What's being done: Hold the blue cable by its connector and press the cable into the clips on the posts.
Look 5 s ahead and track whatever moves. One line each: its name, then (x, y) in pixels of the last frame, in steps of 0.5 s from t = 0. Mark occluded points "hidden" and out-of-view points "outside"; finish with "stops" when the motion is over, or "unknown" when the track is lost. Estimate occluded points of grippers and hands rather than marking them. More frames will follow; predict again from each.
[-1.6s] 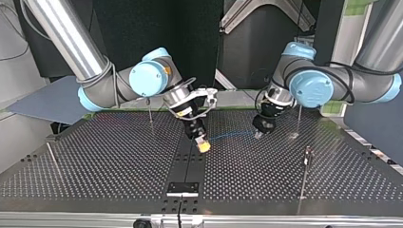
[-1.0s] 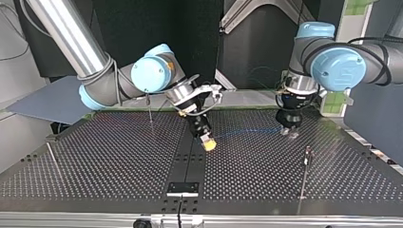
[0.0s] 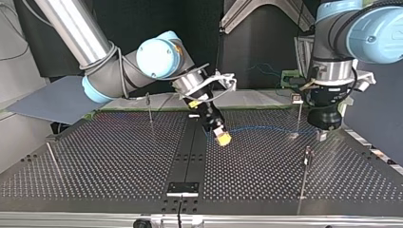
blue cable: (285, 122) (287, 125) (288, 129) (288, 133) (287, 136) (285, 138) (284, 141) (282, 146) (281, 147) stops
robot's left gripper: (323, 138) (324, 142) (323, 150) (328, 155) (330, 161) (332, 165) (335, 173) (336, 176) (341, 182) stops
robot's right gripper: (223, 137) (229, 139) (230, 142) (226, 144) (220, 147) (215, 149) (210, 152) (202, 155) (197, 161) (196, 164) (197, 168)

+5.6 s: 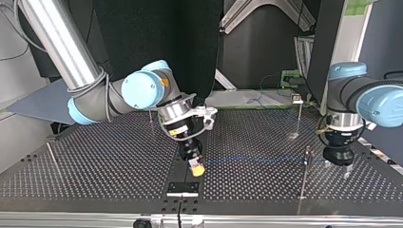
blue cable: (278, 147) (276, 140) (274, 135) stops
robot's left gripper: (337, 171) (321, 146) (318, 134) (314, 135) (313, 136) (315, 139) (313, 138) (312, 137) (305, 136) (276, 145) (277, 156)

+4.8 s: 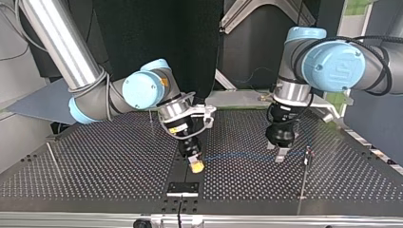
blue cable: (273, 136) (273, 136) (273, 136) (273, 136) (273, 137) (274, 135) (276, 133) (277, 131) (277, 127) (276, 124) (273, 120)
robot's left gripper: (275, 153) (279, 161) (279, 167) (281, 170) (282, 167) (277, 163) (260, 144) (247, 125) (235, 110) (225, 103) (216, 95)
robot's right gripper: (199, 163) (198, 163) (198, 163) (197, 163) (197, 163) (196, 158) (193, 144) (189, 134) (182, 124) (180, 107) (176, 87)

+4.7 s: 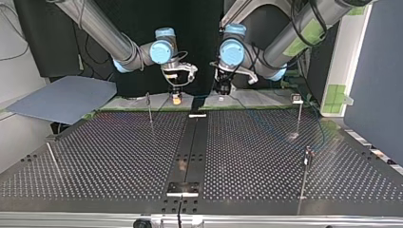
blue cable: (275, 122) (272, 118) (270, 115) (269, 112) (264, 111) (260, 110) (256, 109) (254, 109) (253, 110) stops
robot's left gripper: (221, 100) (214, 92) (211, 83) (207, 82) (198, 78) (187, 71) (183, 71) (180, 83) (173, 90) (166, 99) (166, 95)
robot's right gripper: (178, 99) (175, 80) (167, 73) (156, 68) (146, 73) (134, 75) (128, 76) (124, 77) (121, 81) (115, 86) (112, 87)

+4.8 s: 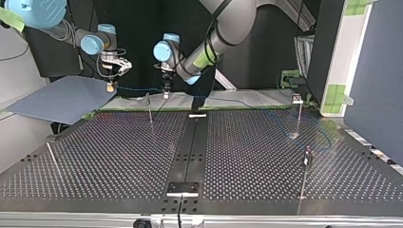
blue cable: (253, 113) (252, 113) (252, 114) (252, 116) (253, 115) (251, 114) (251, 116) (249, 117) (248, 120) stops
robot's left gripper: (166, 97) (165, 95) (166, 98) (168, 105) (167, 105) (162, 101) (167, 102) (167, 106) (170, 113) (173, 116) (172, 116)
robot's right gripper: (113, 87) (110, 89) (110, 91) (109, 92) (112, 91) (112, 94) (113, 94) (111, 100) (109, 104) (106, 108) (105, 110)

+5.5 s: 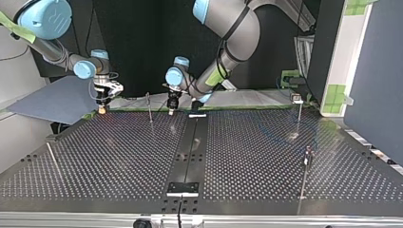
blue cable: (247, 120) (247, 117) (247, 114) (247, 112) stops
robot's left gripper: (171, 113) (168, 113) (168, 102) (166, 97) (163, 96) (152, 90) (152, 90) (154, 91) stops

